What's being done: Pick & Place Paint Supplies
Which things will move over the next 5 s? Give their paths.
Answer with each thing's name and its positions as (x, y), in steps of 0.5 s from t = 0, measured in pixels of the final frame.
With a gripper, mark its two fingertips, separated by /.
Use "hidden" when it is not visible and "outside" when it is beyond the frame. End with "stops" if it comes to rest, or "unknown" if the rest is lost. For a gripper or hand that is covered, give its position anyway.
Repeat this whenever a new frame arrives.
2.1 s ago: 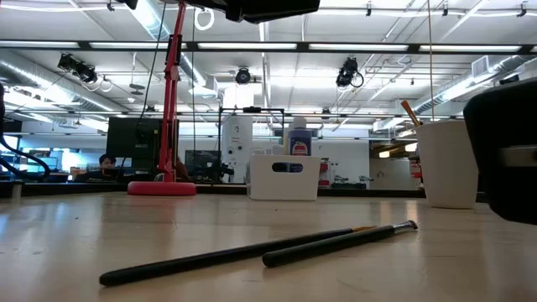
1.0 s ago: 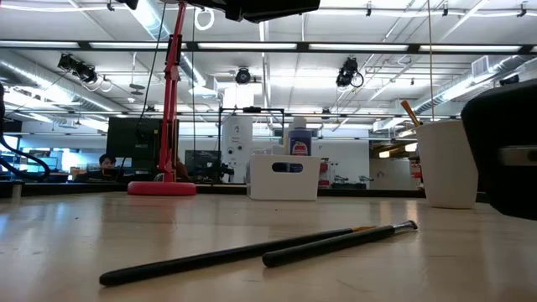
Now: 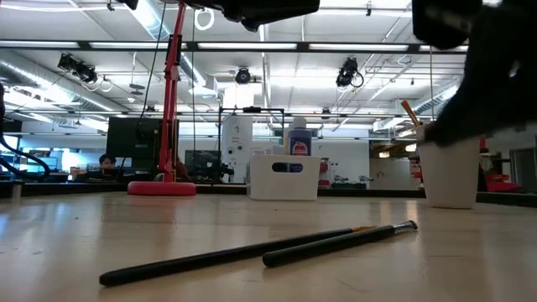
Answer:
thin black paintbrush: hidden hidden (349, 45) (328, 43) (312, 38) (310, 38) (303, 41) (323, 69) (344, 77) (342, 60) (348, 52)
robot's left gripper: (318, 7)/(319, 2) (324, 37)/(325, 26) (338, 33)/(335, 9) (346, 27)/outside (348, 32)/outside (348, 16)/outside (347, 8)/(347, 7) (345, 28)/(345, 28) (341, 29)/(341, 29) (333, 9)/(333, 9) (337, 3)/(337, 3)
robot's right gripper: (443, 140)/(442, 139) (390, 89)/(389, 88) (349, 50)/(349, 49) (329, 43)/(328, 42) (307, 38)/(306, 37) (310, 38)/(310, 37) (314, 21)/(310, 11) (314, 46)/(309, 34) (337, 43)/(333, 35) outside (440, 23)/(433, 27)

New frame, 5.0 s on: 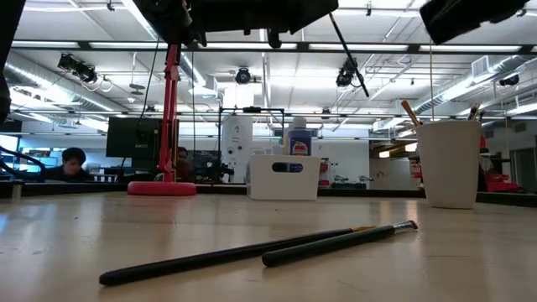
thin black paintbrush: (348, 52) (347, 55) (348, 52) (347, 54) (346, 60) (358, 63) (397, 66) (414, 89) (439, 148) (439, 153) hidden
robot's left gripper: (337, 3)/(337, 3) (338, 3)/(338, 3) outside (338, 0)/(338, 0) (339, 8)/(339, 8) (339, 14)/(341, 12) (338, 34)/(342, 31) (338, 37)/(341, 34) (338, 41)/(341, 38) (335, 76)/(337, 71) (296, 84)/(299, 80)
robot's right gripper: (440, 23)/(433, 27) outside/(387, 3) (366, 13)/(364, 22) (341, 31)/(338, 47) (326, 28)/(324, 35) (332, 33)/(331, 34) (376, 44)/(376, 44) (393, 82)/(393, 82) (389, 87)/(389, 89) (387, 24)/(377, 35) outside/(365, 8)

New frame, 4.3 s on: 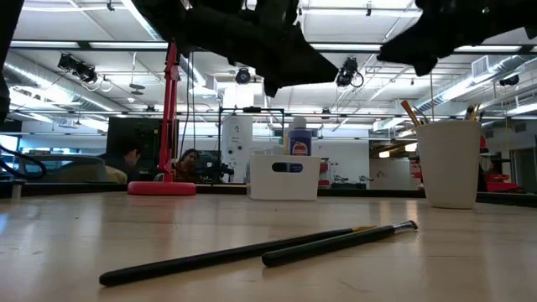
thick black paintbrush with silver ferrule: (340, 243) (340, 243) (340, 243) (340, 240) (342, 223) (347, 178) (366, 58) (411, 64) (445, 71) (447, 93) (437, 122)
long black paintbrush with gold ferrule: (238, 254) (238, 254) (238, 254) (238, 253) (236, 244) (241, 235) (265, 224) (265, 219) stops
robot's left gripper: (336, 73)/(338, 69) (320, 89)/(324, 84) (258, 54)/(259, 52) (247, 53)/(249, 49) (250, 55)/(251, 52) (250, 55)/(251, 52) (250, 54)/(252, 51) (253, 52)/(254, 49) stops
robot's right gripper: (380, 53)/(378, 61) outside/(369, 5) (405, 68)/(355, 87) (411, 226)/(356, 222) (388, 253)/(368, 247) (366, 170)/(364, 170) (374, 55)/(372, 53) (410, 52)/(409, 51) (447, 73)/(446, 73) (445, 98)/(441, 97) (442, 101)/(431, 98)

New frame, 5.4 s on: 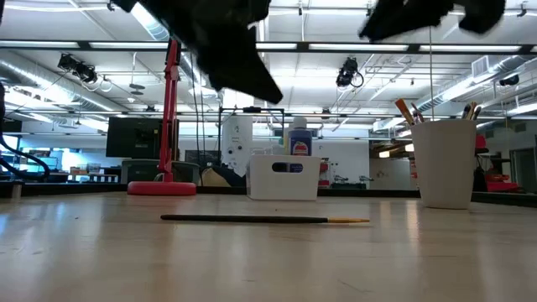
long black paintbrush with gold ferrule: (265, 219) (265, 219) (265, 219) (259, 218) (240, 216) (227, 216) (230, 215) (233, 215) (245, 208) (252, 204) (235, 216)
robot's left gripper: (282, 93)/(283, 91) (266, 80)/(266, 77) outside outside outside (234, 25)/(233, 22) (244, 28)/(243, 26) stops
robot's right gripper: (373, 47)/(364, 42) (337, 3)/(328, 12) (293, 124)/(288, 129) (305, 204)/(301, 204) (310, 199)/(303, 193) (263, 171)/(261, 167) (272, 202)/(267, 197) (274, 208)/(269, 204) (283, 217)/(281, 215) (281, 175)/(280, 175) (282, 162)/(279, 162)

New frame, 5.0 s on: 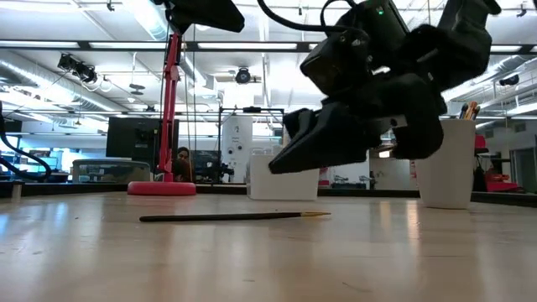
long black paintbrush with gold ferrule: (235, 216) (233, 218) (235, 215) (273, 210) (286, 216) (286, 216) (280, 215) (273, 214) (318, 221) (424, 232) (477, 235)
robot's right gripper: (282, 162)/(279, 162) (268, 223)/(257, 220) (256, 233)/(255, 233) (306, 138)/(305, 138) (333, 25)/(332, 26) (313, 160)/(304, 158) (292, 225)/(291, 220) (280, 229)/(280, 229) (296, 119)/(296, 119) (362, 193)/(347, 191) (520, 185)/(450, 181)

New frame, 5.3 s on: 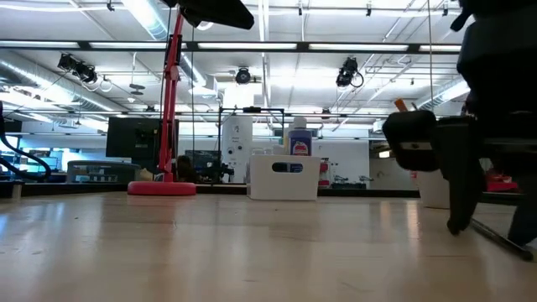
long black paintbrush with gold ferrule: (493, 236) (436, 226) (369, 232) (369, 232) (369, 231) (369, 226) (382, 142) (425, 73) (452, 96) (451, 140) (451, 144)
robot's left gripper: (252, 26)/(252, 24) (252, 26)/(252, 24) (252, 26)/(252, 24) (252, 26)/(252, 24) (252, 26)/(252, 24) (252, 27)/(252, 24) (253, 26)/(252, 23) (252, 26)/(252, 24) (253, 25)/(252, 23) (253, 25)/(252, 24) (217, 11)/(216, 11)
robot's right gripper: (527, 265)/(466, 247) (422, 220)/(421, 219) (353, 243)/(351, 242) (348, 222)/(332, 216) (359, 263)/(333, 254) (345, 245)/(343, 244) (354, 142)/(354, 142) (425, 81)/(425, 81) (442, 113)/(438, 112) (435, 117)/(423, 114) (402, 16)/(394, 19)

